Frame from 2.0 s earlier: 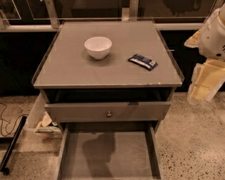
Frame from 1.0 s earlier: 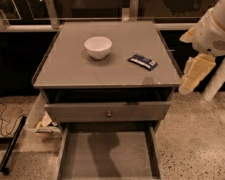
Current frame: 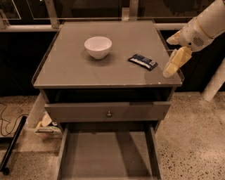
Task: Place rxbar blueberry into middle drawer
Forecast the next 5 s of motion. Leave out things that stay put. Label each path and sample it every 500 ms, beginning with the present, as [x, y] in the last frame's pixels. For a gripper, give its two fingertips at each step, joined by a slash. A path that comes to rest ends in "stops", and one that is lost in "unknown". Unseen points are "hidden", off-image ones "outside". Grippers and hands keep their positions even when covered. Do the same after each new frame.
robot gripper with yellow fingers: [166, 75]/[167, 41] [163, 75]/[166, 41] [159, 73]/[165, 45] [153, 72]/[163, 48] [149, 70]/[160, 50] [145, 69]/[158, 48] [141, 69]/[156, 46] [140, 69]/[156, 46] [140, 70]/[155, 48] [139, 71]/[154, 50] [139, 70]/[151, 53]

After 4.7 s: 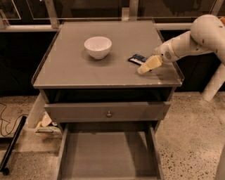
blue rxbar snack bar: [143, 62] [143, 62] [142, 62] [142, 62] [142, 62] [144, 64] [145, 62] [150, 62] [160, 67] [166, 85] [163, 98]
robot gripper with yellow fingers: [139, 71]/[153, 52] [139, 69]/[150, 54] [140, 67]/[147, 56] [141, 65]/[146, 57] [141, 65]/[146, 58] [143, 66]/[147, 58] [145, 65]/[149, 56] [150, 65]/[154, 56] [161, 71]/[166, 60] [167, 91]/[171, 78] [164, 104]/[168, 91]

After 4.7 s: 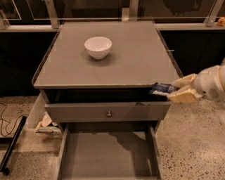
blue rxbar snack bar: [168, 91] [161, 102] [155, 113] [149, 122] [143, 130] [137, 137] [131, 141] [124, 143] [120, 144] [117, 146] [114, 147]
robot gripper with yellow fingers: [168, 97]/[172, 84] [162, 108]/[166, 95] [155, 118]/[159, 106] [149, 128]/[153, 115] [143, 135]/[147, 123] [137, 142]/[141, 130] [131, 146]/[134, 134] [124, 147]/[128, 136] [120, 149]/[123, 138] [116, 151]/[120, 140] [113, 152]/[116, 142]

